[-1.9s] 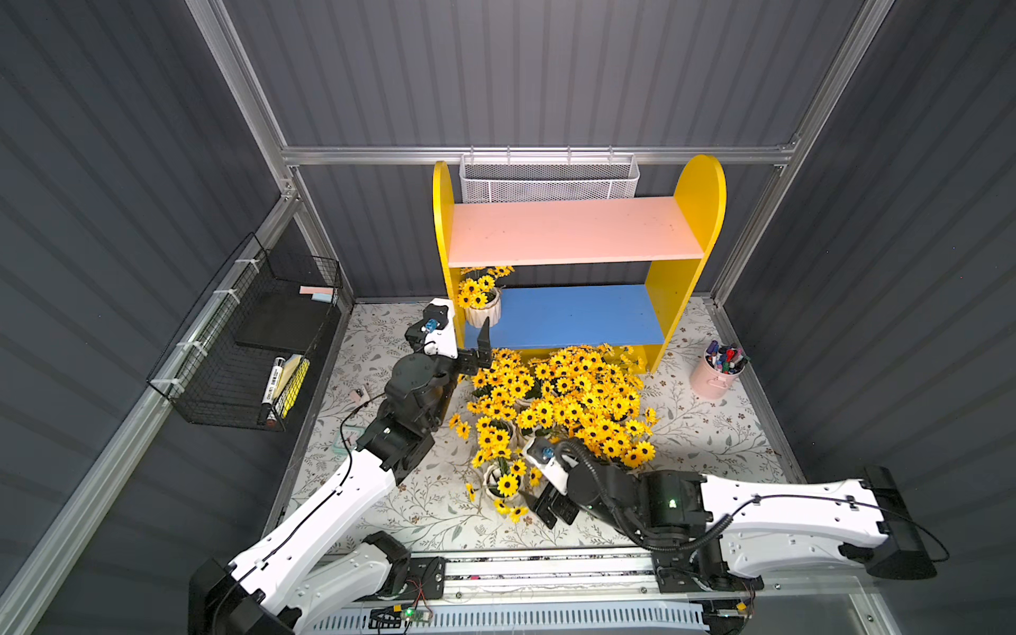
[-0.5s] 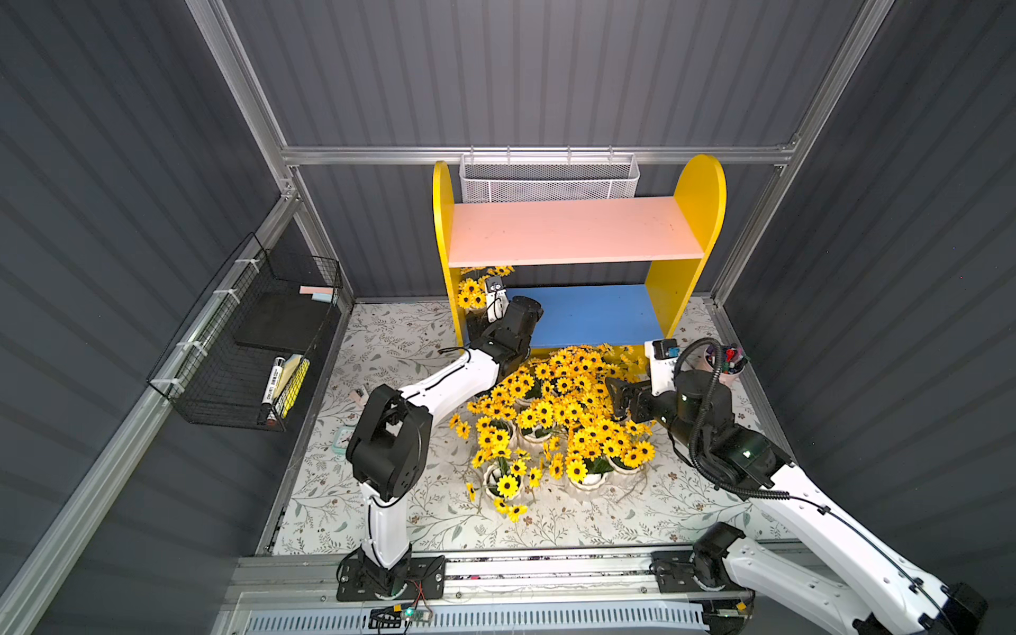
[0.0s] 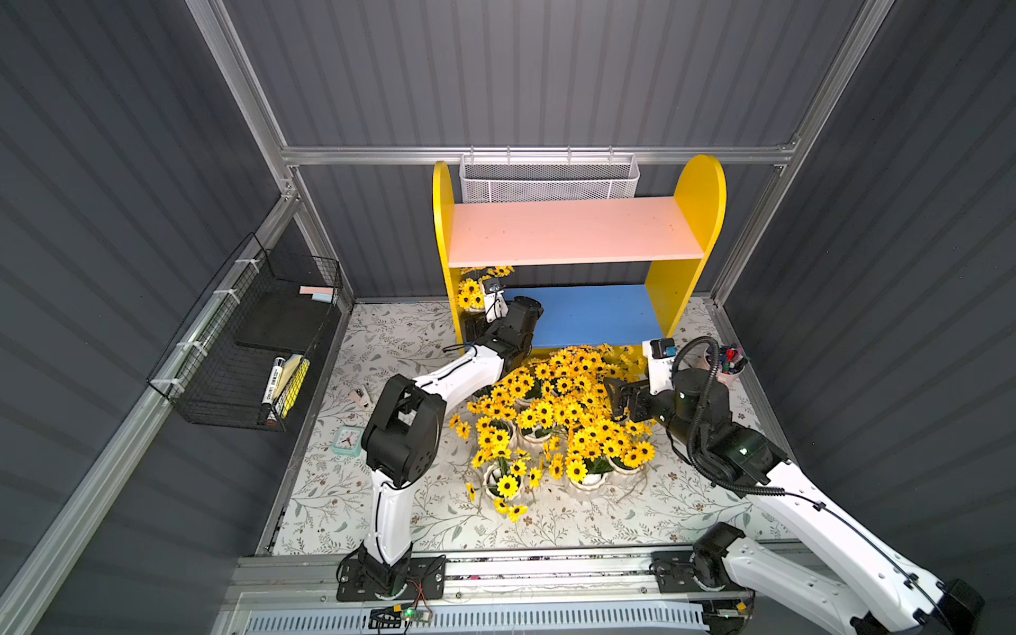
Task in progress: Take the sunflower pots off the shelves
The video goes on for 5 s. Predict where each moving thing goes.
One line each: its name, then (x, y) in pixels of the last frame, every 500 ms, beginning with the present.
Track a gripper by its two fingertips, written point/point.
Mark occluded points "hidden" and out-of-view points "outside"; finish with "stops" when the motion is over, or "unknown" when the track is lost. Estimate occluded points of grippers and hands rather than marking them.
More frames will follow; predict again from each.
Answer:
robot's left gripper: (463, 314)/(499, 303) (465, 306)/(501, 297) (476, 305)/(513, 301) (484, 310)/(523, 310) (476, 299)/(514, 300) (478, 294)/(516, 295) (477, 292)/(514, 292) (474, 286)/(511, 286) (475, 282)/(512, 284) stops

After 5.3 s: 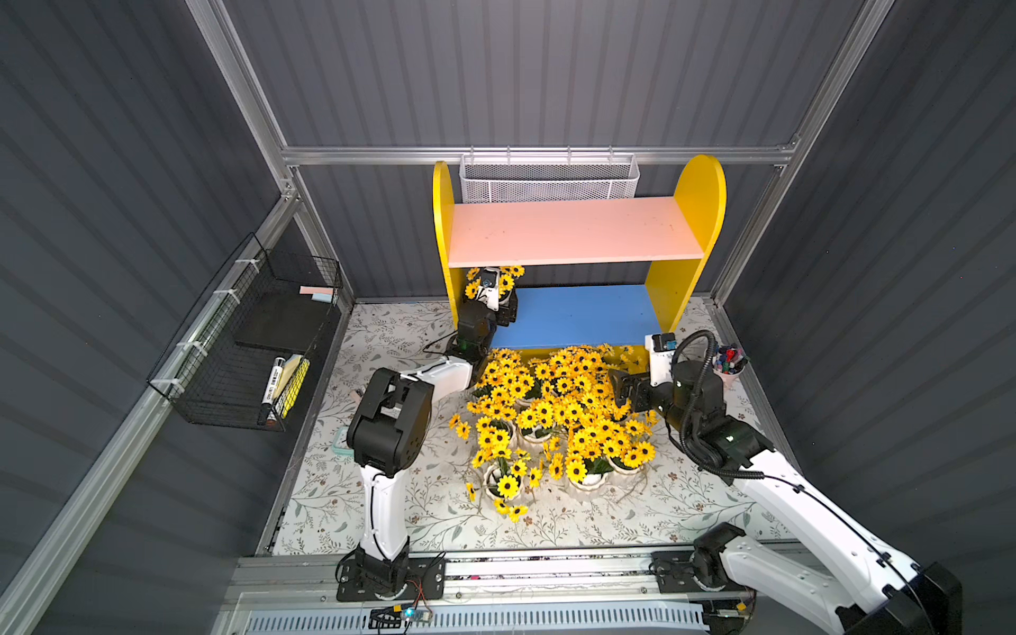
sunflower pot: (495, 295) (498, 301) (508, 310) (542, 337) (576, 364) (610, 486) (586, 503) (570, 502) (558, 499) (553, 496) (549, 491)
robot's left gripper: (481, 281)/(512, 287) (488, 289)/(519, 298) (497, 295)/(528, 306) (520, 300)/(552, 316) (555, 331)/(589, 359) (589, 454)/(619, 499) (568, 482)/(601, 522) (552, 485)/(586, 520) (541, 490)/(575, 519) (536, 484)/(573, 504) (531, 480)/(568, 495)
robot's right gripper: (610, 369)/(649, 362) (612, 371)/(651, 364) (613, 371)/(652, 364) (616, 369)/(656, 363) (622, 369)/(662, 364) (634, 375)/(674, 373) stops

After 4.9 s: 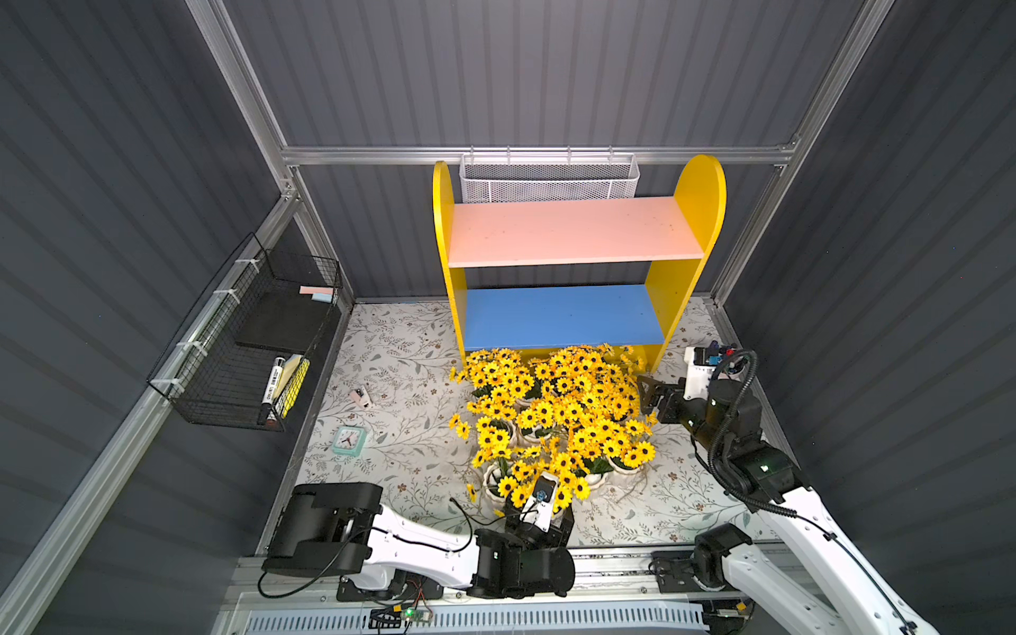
robot's left gripper: (531, 481)/(569, 497) (529, 469)/(566, 481) (529, 466)/(565, 478) (525, 463)/(567, 475) (536, 479)/(583, 490) (544, 492)/(593, 515) (538, 362)/(586, 386) (385, 302)/(432, 301) (390, 320)/(434, 317) (382, 369)/(422, 361) (377, 392)/(417, 384)
robot's right gripper: (639, 376)/(678, 377) (638, 377)/(678, 378) (637, 379)/(675, 379) (636, 379)/(675, 378) (636, 380)/(673, 378) (637, 379)/(675, 378) (641, 372)/(680, 370) (663, 357)/(708, 362) (693, 350)/(738, 361) (677, 370)/(719, 375) (652, 383)/(689, 382)

